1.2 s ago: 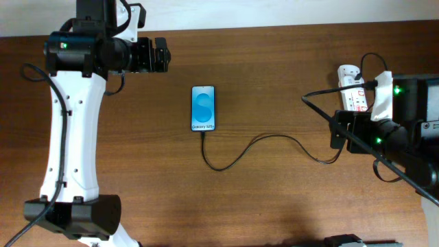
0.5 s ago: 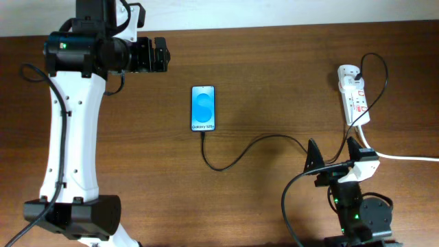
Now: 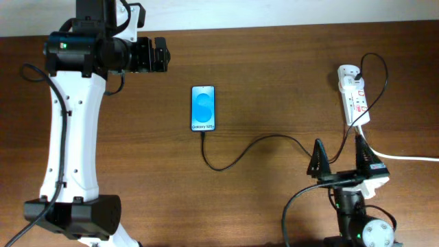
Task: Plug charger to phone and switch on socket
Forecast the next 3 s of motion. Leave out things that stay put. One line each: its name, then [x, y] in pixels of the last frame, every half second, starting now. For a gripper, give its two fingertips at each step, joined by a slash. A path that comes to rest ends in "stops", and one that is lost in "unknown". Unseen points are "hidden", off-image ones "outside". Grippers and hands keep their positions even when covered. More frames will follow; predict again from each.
robot's left gripper: [132, 60]/[168, 58] [132, 60]/[168, 58] [132, 60]/[168, 58] [127, 120]/[162, 119] [114, 150]/[152, 149] [121, 154]/[158, 160] [121, 154]/[158, 160]
robot's right gripper: [319, 139]/[357, 136] [305, 149]/[339, 147] stops

